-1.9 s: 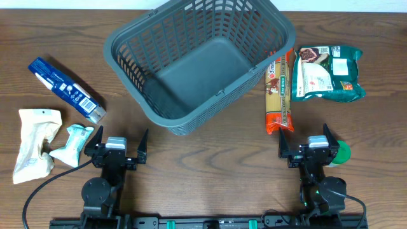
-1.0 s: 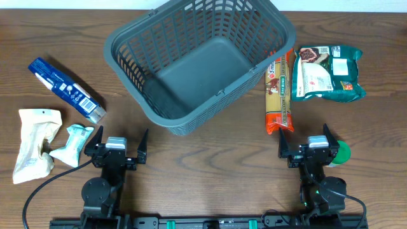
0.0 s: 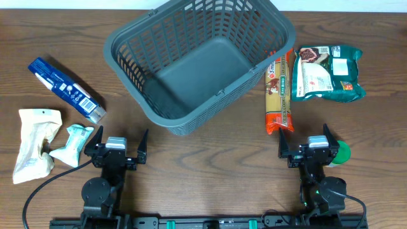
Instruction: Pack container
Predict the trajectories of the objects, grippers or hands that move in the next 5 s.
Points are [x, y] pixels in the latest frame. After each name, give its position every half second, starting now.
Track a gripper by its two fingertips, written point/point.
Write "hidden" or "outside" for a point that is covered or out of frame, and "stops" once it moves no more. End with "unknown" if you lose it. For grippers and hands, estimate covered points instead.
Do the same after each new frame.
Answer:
grey plastic basket: [199, 64] [199, 64] [199, 64] [199, 64] [199, 64] [199, 64] [199, 64] [199, 64] [199, 64] [202, 59] [204, 55]
robot's left gripper: [103, 128]/[139, 131] [103, 128]/[139, 130] [105, 130]/[139, 130] [95, 135]/[131, 131] [80, 127]/[121, 122] [106, 121]/[108, 120] [132, 123]/[133, 123] [175, 134]/[176, 134] [197, 124]/[197, 124] stops
robot's right gripper: [285, 128]/[321, 126] [286, 128]/[321, 126] [284, 127]/[316, 127] [291, 125]/[322, 129] [303, 109]/[328, 114] [319, 71]/[319, 71] [300, 52]/[300, 52] [295, 46]/[295, 46] [282, 43]/[282, 43] [276, 42]/[276, 42] [274, 45]/[274, 45]

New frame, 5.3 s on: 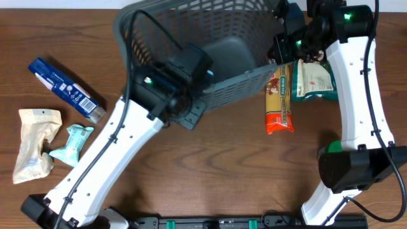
grey plastic basket: [205, 53] [213, 51] [219, 50] [219, 50] [219, 50] [219, 50] [217, 49] [211, 49] [203, 49] stops
robot's left gripper: [184, 109]/[185, 109] [161, 94]/[162, 94] [152, 97]/[157, 99] [78, 99]/[102, 96] [56, 104]/[80, 95] [62, 101]/[85, 93] [62, 101]/[85, 93] [62, 101]/[85, 93] [62, 101]/[85, 93] [62, 101]/[85, 93] [62, 105]/[85, 97]
robot's right gripper: [274, 56]/[274, 56] [275, 66]/[275, 66] [270, 48]/[281, 46] [320, 5]/[328, 5] [358, 37]/[358, 37] [327, 51]/[327, 51] [310, 50]/[310, 50] [299, 52]/[299, 52] [295, 52]/[295, 52] [317, 52]/[348, 59] [369, 34]/[406, 49]

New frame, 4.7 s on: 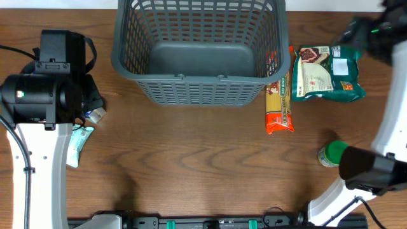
dark green food bag: [328, 73] [328, 73] [328, 73] [326, 72] [332, 72] [349, 40] [288, 23] [229, 41] [223, 61] stops
robot's left gripper: [62, 104]/[85, 96] [62, 104]/[85, 96] [62, 104]/[85, 96] [62, 104]/[85, 96] [62, 104]/[85, 96] [62, 104]/[85, 97] [62, 105]/[85, 98] [62, 105]/[85, 98] [61, 105]/[85, 98] [48, 104]/[74, 85] [38, 99]/[54, 77]
robot's right gripper: [354, 35]/[389, 53] [364, 44]/[395, 57] [338, 62]/[361, 71] [330, 71]/[339, 76] [335, 72]/[336, 73] [397, 29]/[400, 30] outside [231, 32]/[233, 29] [215, 61]/[231, 40] outside outside

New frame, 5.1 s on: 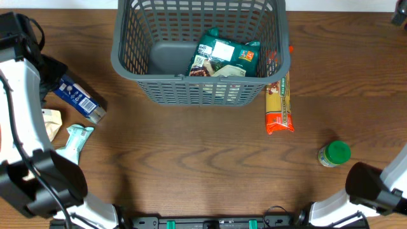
long blue box: [67, 90] [67, 90] [67, 90] [70, 92] [62, 43] [133, 34] [183, 31] [200, 42] [188, 57] stops
robot's left gripper: [41, 99]/[56, 77] [61, 107]/[77, 88] [70, 106]/[85, 91] [78, 101]/[81, 99] [66, 27]/[72, 26] [161, 9]/[165, 15] [185, 21]/[186, 26] [186, 38]/[190, 51] [176, 27]/[186, 47] [8, 29]/[51, 30] outside/[16, 59]
robot's right gripper: outside [397, 16]/outside [395, 17]/outside [395, 17]/outside [392, 17]/outside [390, 18]/outside [390, 19]/outside [390, 19]/outside [390, 15]/outside outside [344, 61]/[379, 76]

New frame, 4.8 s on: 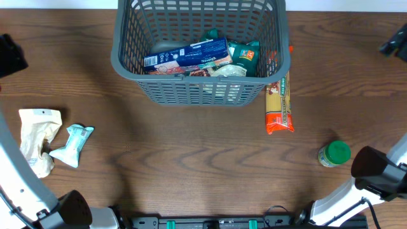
orange spaghetti packet: [279, 90] [279, 90] [279, 90] [279, 90] [279, 90] [282, 89] [284, 87] [291, 54] [299, 13] [200, 25] [198, 45]
robot's left gripper: outside/[11, 55] outside/[26, 60] outside/[27, 59] outside/[27, 59] outside/[27, 59] outside/[27, 59] outside/[28, 58] outside/[31, 57] outside/[31, 57] [7, 66]/[39, 55] [7, 66]/[39, 55]
robot's right gripper: [385, 51]/outside [305, 80]/[337, 86] [281, 85]/[310, 85] [266, 87]/[294, 84] [266, 88]/[294, 85] [268, 96]/[295, 94] [281, 96]/[282, 96] [302, 56]/[302, 56] [296, 1]/[296, 1] [219, 35]/[219, 34] [212, 69]/[212, 67]

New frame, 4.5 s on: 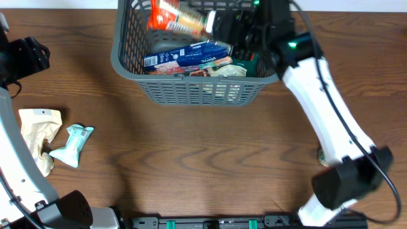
orange spaghetti packet: [200, 25] [198, 45] [196, 66] [194, 83] stops
robot's right gripper: [219, 35]/[219, 34] [212, 69]/[212, 67] [199, 44]/[210, 20] [314, 11]/[352, 17] [369, 56]/[400, 81] [349, 123]/[377, 151] [339, 131]/[362, 158] [329, 141]/[349, 167] [328, 142]/[347, 167] [326, 145]/[345, 170] [323, 151]/[340, 172]

